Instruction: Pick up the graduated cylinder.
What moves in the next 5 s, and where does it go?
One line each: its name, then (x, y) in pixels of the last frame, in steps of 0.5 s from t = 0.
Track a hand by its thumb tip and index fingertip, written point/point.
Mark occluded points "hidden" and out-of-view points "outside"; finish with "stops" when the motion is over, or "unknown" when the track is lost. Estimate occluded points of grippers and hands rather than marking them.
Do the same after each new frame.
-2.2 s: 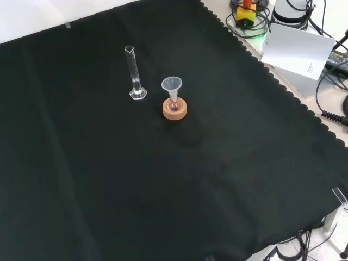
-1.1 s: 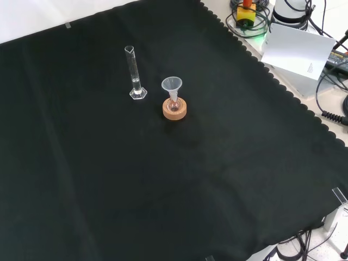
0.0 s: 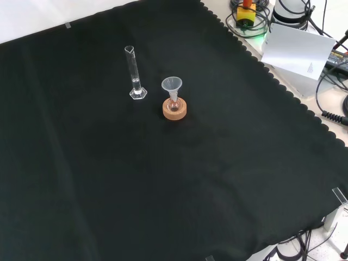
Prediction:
five-fingered robot hand: outside (156, 4)/(126, 0) (153, 13)/(122, 7) (150, 22)/(118, 14) (149, 31)/(115, 21) (151, 37)/(118, 31) (153, 44)/(121, 40) (152, 50)/(121, 48) (150, 55)/(119, 53) (150, 63)/(118, 61) (149, 65)/(117, 64)

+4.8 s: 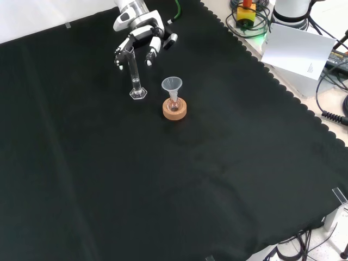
five-fingered robot hand: (149, 64)/(117, 63) (148, 67)/(117, 65) (147, 69)/(117, 68) (147, 71)/(118, 70) (147, 73)/(121, 73) (146, 73)/(123, 73) (144, 68)/(121, 67) (144, 68)/(121, 67) (144, 69)/(122, 68) (143, 69)/(122, 68) (142, 73)/(127, 73)

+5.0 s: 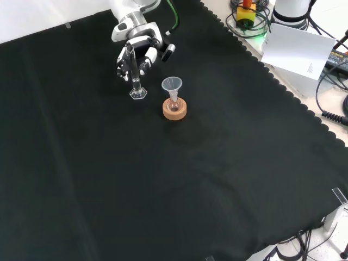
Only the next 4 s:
glass graduated cylinder: (134, 74) (134, 74) (134, 73) (134, 72) (134, 71) (134, 64) (133, 56) (140, 50) (146, 46)
five-fingered robot hand: (142, 73)/(127, 73) (141, 73)/(127, 73) (140, 73)/(125, 72) (140, 72)/(126, 72) (140, 71)/(127, 70) (139, 67)/(127, 66) (139, 61)/(127, 60) (146, 54)/(132, 54) (151, 49)/(136, 48)

